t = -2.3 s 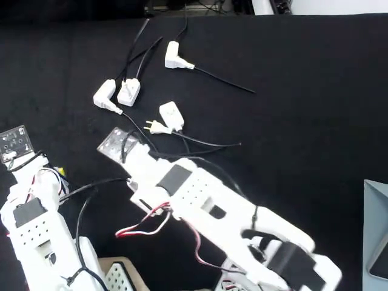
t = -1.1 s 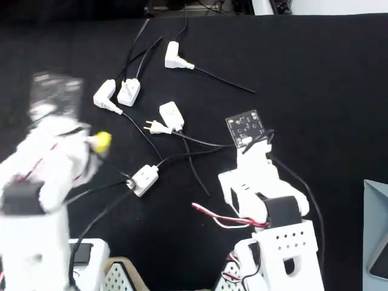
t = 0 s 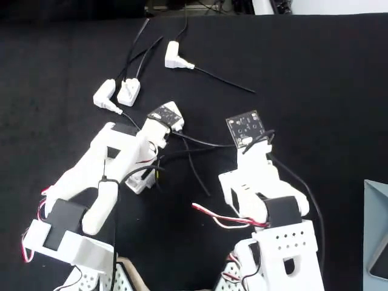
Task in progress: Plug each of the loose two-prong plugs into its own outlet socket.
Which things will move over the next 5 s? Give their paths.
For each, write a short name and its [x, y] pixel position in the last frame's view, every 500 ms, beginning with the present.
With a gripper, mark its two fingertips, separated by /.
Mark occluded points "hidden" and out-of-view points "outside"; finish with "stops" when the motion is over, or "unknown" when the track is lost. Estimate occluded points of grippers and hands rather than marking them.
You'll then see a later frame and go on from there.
second white outlet socket with black cord: [143, 178] [113, 145] [89, 127] [90, 131] [97, 140] stops
second white plug with black cord: [135, 181] [105, 149] [83, 133] [84, 142] [90, 155] stops
left gripper: [137, 170]/[156, 182] [107, 136]/[127, 142] [83, 119]/[103, 122] [75, 123]/[94, 124] [70, 130]/[89, 130] [72, 142]/[86, 141] [76, 155]/[85, 153] [76, 158]/[83, 156] [74, 160]/[80, 157] stops
right gripper: [229, 174]/[242, 170] [229, 174]/[242, 170] [229, 174]/[242, 170] [216, 166]/[229, 162] [199, 157]/[213, 152] [174, 141]/[190, 138] [147, 123]/[164, 122] [142, 120]/[159, 120] [141, 120]/[157, 120] [141, 120]/[156, 121] [138, 117]/[153, 118]

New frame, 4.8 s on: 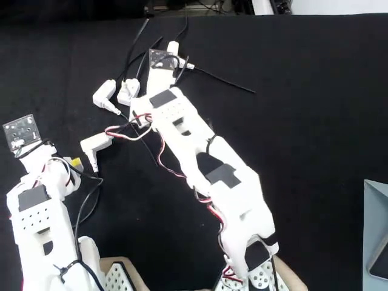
white two-prong plug with black cord: hidden hidden [144, 125] [146, 119] [152, 116] [179, 151] [193, 198] [192, 199] [196, 205] [197, 206] [190, 199]
right gripper: [138, 116]/[153, 117] [139, 118]/[152, 119] [139, 120]/[150, 121] [142, 116]/[152, 115] [147, 114]/[157, 112] [173, 149]/[183, 145] [187, 196]/[196, 191] [185, 198]/[195, 192] [190, 204]/[199, 198] [190, 205]/[199, 199] [183, 198]/[193, 192]

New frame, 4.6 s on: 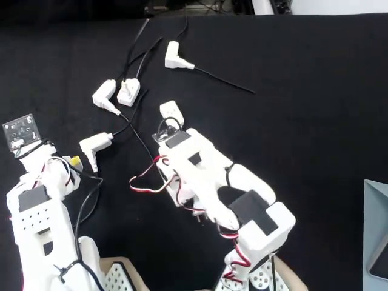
white two-prong plug with black cord: [197, 207] [188, 196] [182, 191] [183, 190] [183, 189] [183, 190] [183, 192] [184, 194] [185, 195] [188, 196] hidden
right gripper: [190, 206]/[199, 199] [181, 195]/[191, 189] [175, 192]/[186, 184] [173, 191]/[187, 182] [176, 191]/[188, 182] [177, 189]/[187, 183] [177, 191]/[186, 185] [177, 193]/[187, 187] [178, 194]/[188, 188] [181, 195]/[190, 188] [180, 192]/[190, 186]

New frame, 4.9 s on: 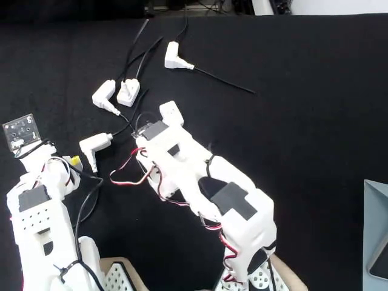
white two-prong plug with black cord: hidden hidden [182, 194] [177, 185] [172, 175] [164, 167] [161, 175] [161, 176] [183, 160] [232, 142] [234, 143]
left gripper: [72, 159]/[78, 157] [72, 159]/[78, 157] [80, 159]/[86, 157] [100, 158]/[106, 157] [120, 157]/[126, 157] [133, 156]/[139, 157] [150, 156]/[156, 158] [137, 150]/[142, 152] [145, 151]/[151, 153] [150, 142]/[160, 144] [156, 124]/[175, 126]
right gripper: [181, 192]/[190, 185] [179, 195]/[188, 188] [176, 193]/[185, 187] [171, 185]/[181, 179] [166, 177]/[176, 170] [158, 169]/[168, 163] [154, 175]/[164, 169] [153, 176]/[164, 169] [175, 158]/[186, 154] [224, 134]/[236, 134] [226, 135]/[238, 135]

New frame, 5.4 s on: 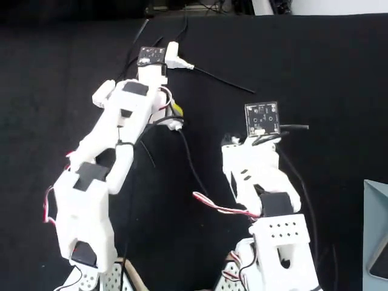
white outlet socket with black cord: [172, 115] [172, 117] [162, 123] [151, 154] [142, 192] [145, 206] [145, 211] [143, 204] [140, 197] [137, 191] [135, 189]
left gripper: [160, 113]/[182, 115] [166, 110]/[186, 111] [159, 108]/[178, 112] [152, 140]/[169, 148] [147, 179]/[162, 191] [146, 190]/[162, 202] [146, 201]/[161, 213] [139, 191]/[155, 202] [131, 182]/[148, 190] [127, 177]/[145, 184] [130, 182]/[149, 190]

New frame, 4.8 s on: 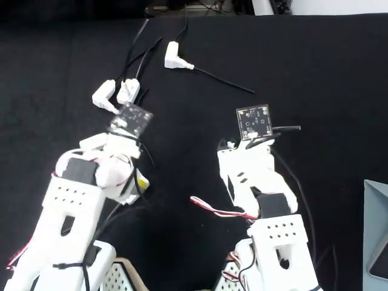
white two-prong plug with black cord: [231, 148] [231, 148] [231, 148] [230, 150] [178, 174] [158, 184] [156, 184] [157, 182] [158, 182] hidden hidden
white outlet socket with black cord: [135, 189] [135, 189] [151, 197] [153, 195] stops
left gripper: [128, 179]/[146, 186] [134, 186]/[152, 195] [147, 191]/[163, 202] [135, 180]/[150, 186] [92, 173]/[101, 172] [93, 176]/[100, 175] stops
right gripper: [222, 141]/[234, 140] [222, 141]/[234, 140] [222, 141]/[234, 140] [221, 144]/[233, 142] [169, 173]/[179, 167] [149, 184]/[159, 176] [147, 183]/[157, 176] [148, 180]/[158, 173] [149, 182]/[159, 174] [149, 184]/[159, 177] [150, 186]/[159, 179]

